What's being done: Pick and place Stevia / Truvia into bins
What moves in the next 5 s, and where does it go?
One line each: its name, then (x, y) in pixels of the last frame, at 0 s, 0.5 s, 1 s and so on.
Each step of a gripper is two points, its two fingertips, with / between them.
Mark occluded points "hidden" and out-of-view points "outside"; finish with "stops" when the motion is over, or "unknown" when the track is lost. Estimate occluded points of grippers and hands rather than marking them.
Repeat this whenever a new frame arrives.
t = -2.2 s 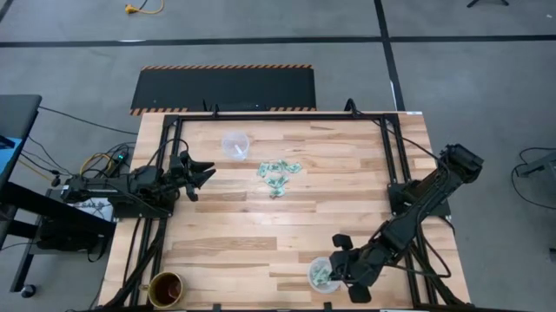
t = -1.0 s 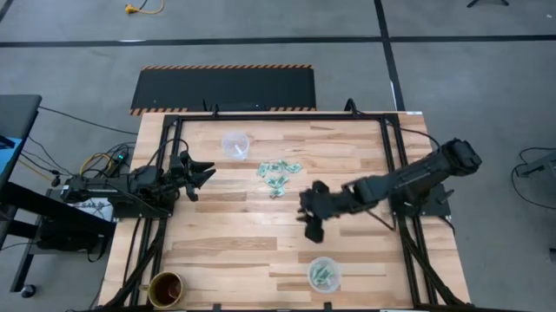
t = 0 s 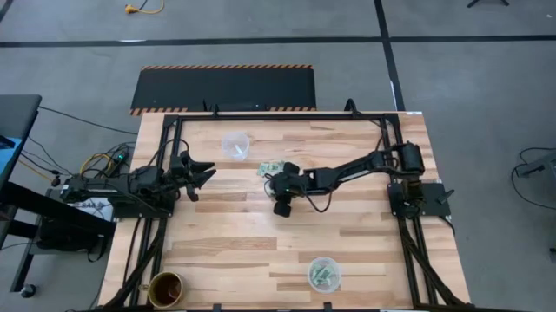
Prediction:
green and white sweetener packet: (277, 192) (277, 192) (277, 192) hidden hidden (297, 231) (313, 257) (327, 279) stops
robot's right gripper: (272, 194)/(273, 189) (274, 196)/(275, 190) (276, 198)/(277, 193) (276, 205)/(276, 205) (273, 219)/(273, 219) (284, 224)/(284, 224) (320, 268)/(320, 268) (330, 282)/(330, 281) (331, 283)/(332, 279) (331, 291)/(331, 283) (330, 266)/(328, 257)

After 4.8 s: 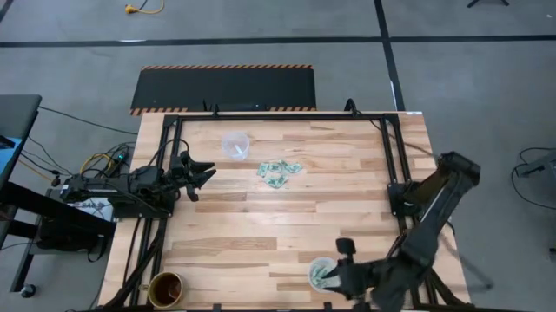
robot's right gripper: (325, 289)/(323, 280) (339, 207)/(337, 199) (351, 194)/(350, 187) (361, 198)/(359, 191) (360, 214)/(356, 208) stops

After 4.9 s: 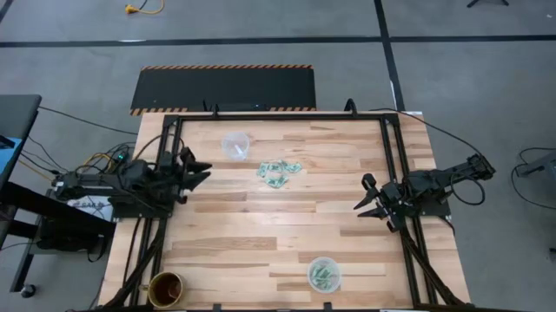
robot's left gripper: (212, 165)/(211, 172) (249, 171)/(251, 178) (265, 170)/(268, 176) (260, 174)/(264, 179) (261, 172)/(265, 177) (263, 175)/(267, 180) (267, 174)/(271, 179) (262, 174)/(266, 178) (262, 172)/(266, 177) (263, 176)/(263, 176) (266, 178)/(266, 178)

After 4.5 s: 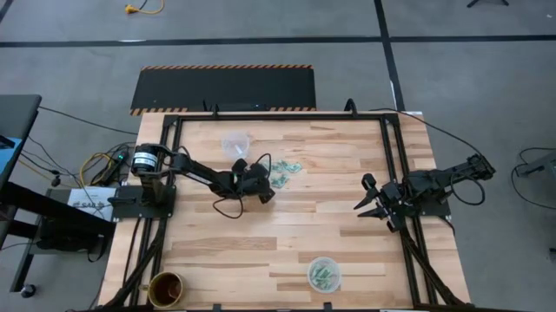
green and white sweetener packet: (264, 167) hidden hidden hidden hidden hidden (237, 150) stops
green and white sweetener packet: (275, 183) (275, 183) (275, 183) (275, 183) (275, 183) (275, 183) (275, 183) (275, 183) (276, 182) (278, 181) (280, 172)
robot's left gripper: (263, 176)/(263, 176) (266, 178)/(266, 178) (256, 149)/(256, 149) (234, 146)/(234, 146) (233, 144)/(235, 146) (269, 166)/(270, 173) (278, 186)/(278, 190) (274, 180)/(274, 184) (273, 180)/(274, 184) (275, 184)/(275, 185) (282, 170)/(282, 170)

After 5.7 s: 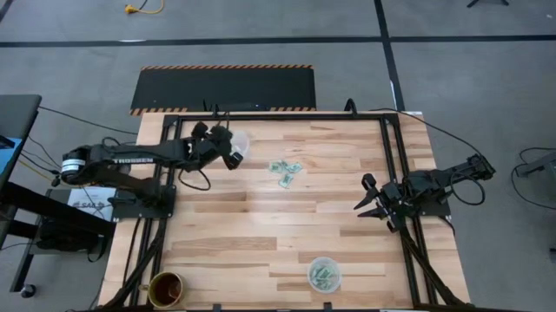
green and white sweetener packet: (275, 167) (275, 167) (275, 167) (275, 167) (275, 167) (275, 167) (275, 167) (275, 167) (275, 168) (276, 173) (277, 181)
robot's left gripper: (231, 137)/(231, 137) (236, 138)/(238, 140) (260, 138)/(264, 142) (273, 157)/(276, 162) (274, 168)/(277, 172) (273, 167)/(277, 171) (273, 166)/(277, 170) (273, 166)/(276, 169) (273, 170)/(274, 171) (275, 176)/(275, 176) (276, 183)/(276, 183)

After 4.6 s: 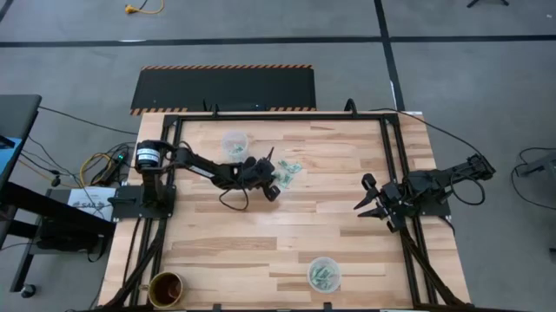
green and white sweetener packet: (276, 176) (277, 182) (277, 183) (277, 183) (277, 183) (277, 184) (277, 186) (276, 189) stops
robot's left gripper: (275, 178)/(275, 178) (278, 180)/(278, 180) (278, 177)/(278, 177) (275, 180)/(277, 184) (274, 181)/(277, 186) (275, 182)/(278, 186) (276, 186)/(276, 186) (276, 187)/(276, 187) (277, 177)/(277, 177) (274, 181)/(275, 184) (274, 182)/(276, 190)

